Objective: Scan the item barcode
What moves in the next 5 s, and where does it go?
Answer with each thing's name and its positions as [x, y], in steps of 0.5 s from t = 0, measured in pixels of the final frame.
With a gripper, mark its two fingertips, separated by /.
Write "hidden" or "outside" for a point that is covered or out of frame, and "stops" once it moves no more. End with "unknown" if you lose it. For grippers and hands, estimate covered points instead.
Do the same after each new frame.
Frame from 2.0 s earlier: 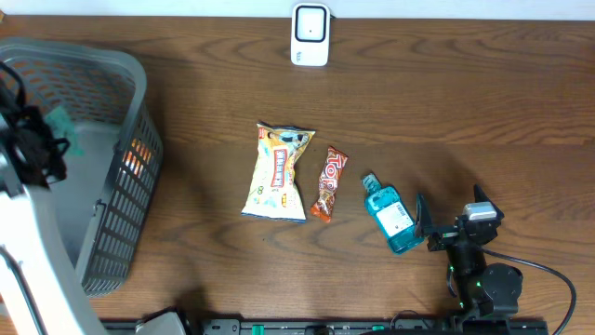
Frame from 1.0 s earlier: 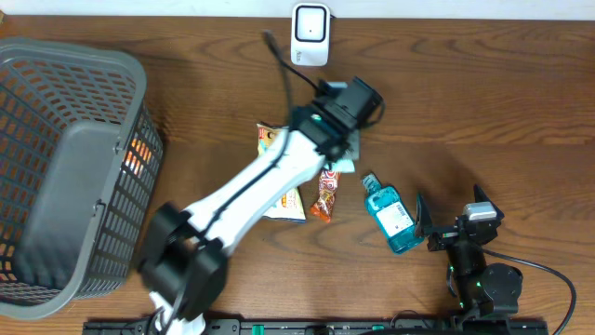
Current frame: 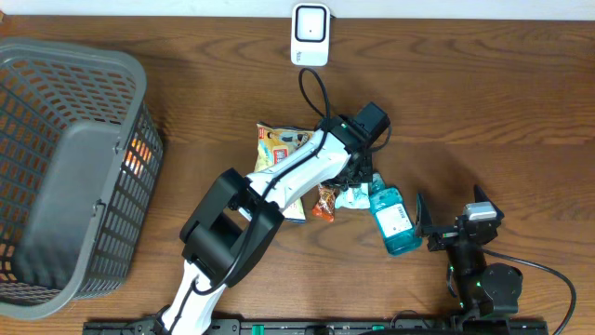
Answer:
small orange pack: [138, 156] [138, 156] [138, 156] [138, 156] [138, 156] [137, 156] [115, 145] [63, 116] [251, 110] [377, 122] [395, 150]
robot's left gripper: [350, 181]/[351, 181] [315, 167]/[358, 168] [135, 65]/[190, 40] [45, 149]/[83, 112] [93, 164]/[131, 144] [112, 160]/[143, 150] [131, 153]/[132, 152] [55, 110]/[58, 109] [252, 90]/[254, 91] [380, 111]/[382, 112] [386, 139]/[397, 143]

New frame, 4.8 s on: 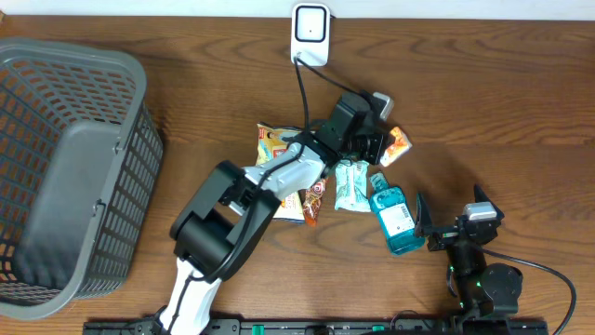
robot's left gripper: [391, 137]/[393, 138] [375, 138]/[404, 149] [355, 130]/[357, 130] [308, 89]/[310, 90] [166, 34]/[249, 56] [82, 60]/[186, 73] outside/[19, 127] outside outside outside [6, 235]/[83, 212]

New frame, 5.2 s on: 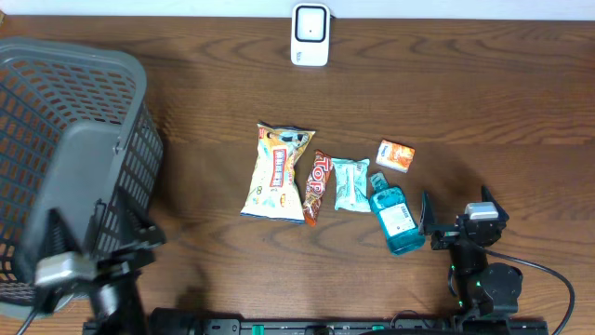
robot's left gripper: [60, 205]/[123, 186] [167, 185]/[226, 209] [189, 188]/[237, 205] [194, 198]/[239, 212] [200, 228]/[242, 237] [200, 238]/[242, 246] stops
robot's right gripper: [427, 191]/[479, 187] [428, 190]/[479, 188] [426, 187]/[457, 192] [412, 189]/[445, 192] [363, 165]/[396, 168] [345, 170]/[356, 172] [346, 177]/[346, 177] [354, 180]/[369, 183] [364, 194]/[404, 198] [356, 213]/[396, 226] [349, 200]/[372, 228]

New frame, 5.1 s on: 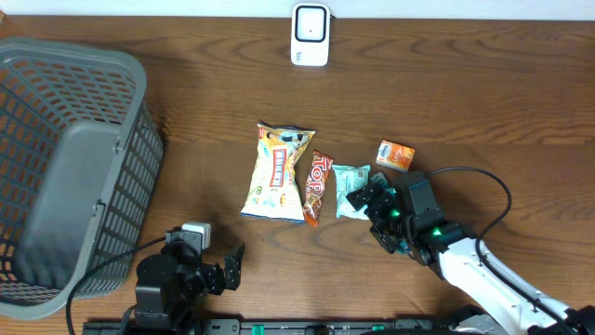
light teal packet: [352, 192] [348, 187] [335, 185] [321, 184] [323, 179] [331, 177] [333, 188] [326, 202] [327, 167] [341, 66] [333, 23]
robot's right gripper: [350, 196]/[371, 226] [348, 196]/[352, 204] [345, 204]/[345, 204] [342, 199]/[342, 199] [342, 181]/[342, 181] [356, 184]/[356, 184] [357, 194]/[357, 194] [347, 208]/[347, 208] [346, 176]/[346, 176] [362, 84]/[362, 84] [347, 22]/[347, 22]

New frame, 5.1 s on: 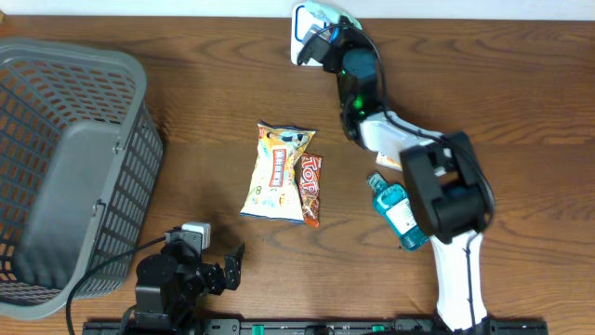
robot's right gripper: [342, 18]/[342, 18] [333, 9]/[333, 9] outside [565, 54]/[565, 54] outside outside [495, 61]/[525, 88] [400, 134]/[437, 160] [399, 163]/[416, 182] [399, 156]/[410, 177] [392, 157]/[396, 166]

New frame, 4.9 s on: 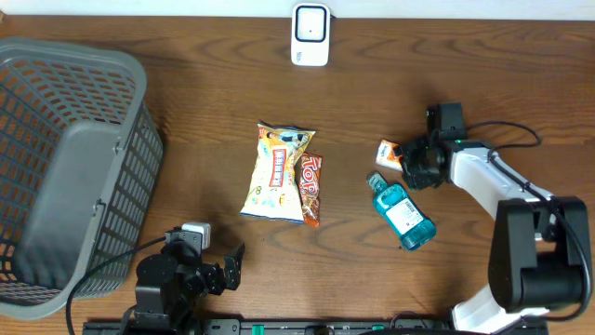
small orange pack: [394, 155] [379, 153] [359, 158] [353, 192] [354, 204] [354, 202] [354, 197] [353, 153] [345, 112] hidden hidden
robot's right gripper: [396, 154]/[404, 172] [381, 158]/[381, 158] [365, 155]/[365, 155] [358, 191]/[358, 191] [359, 201]/[359, 201] [359, 197]/[359, 197] [359, 192]/[359, 192] [361, 154]/[361, 154] [350, 110]/[350, 110] [351, 69]/[351, 69] [344, 11]/[345, 11]

